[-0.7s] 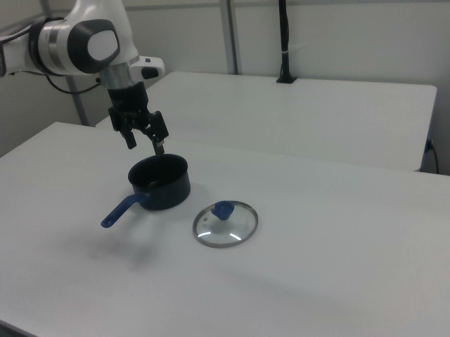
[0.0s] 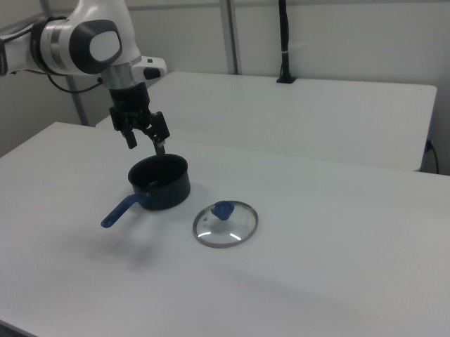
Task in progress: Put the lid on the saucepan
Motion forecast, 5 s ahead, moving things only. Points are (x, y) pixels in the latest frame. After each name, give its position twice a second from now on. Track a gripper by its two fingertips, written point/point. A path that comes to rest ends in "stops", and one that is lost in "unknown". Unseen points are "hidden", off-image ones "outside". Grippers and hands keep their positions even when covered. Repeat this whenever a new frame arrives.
glass lid with blue knob: (226, 223) (226, 223) (226, 223) (226, 223) (223, 212) (219, 199) (216, 187) (198, 180) (178, 174) (158, 168) (155, 167)
gripper: (162, 155)/(136, 148) (193, 157)/(164, 152) (228, 186)/(199, 180) (237, 203)/(207, 199) (236, 212)/(208, 208) (235, 213)/(216, 210) (228, 181)/(208, 179) (181, 157)/(163, 156) (158, 151)/(142, 150) (160, 155)/(143, 153) (176, 139)/(151, 135)

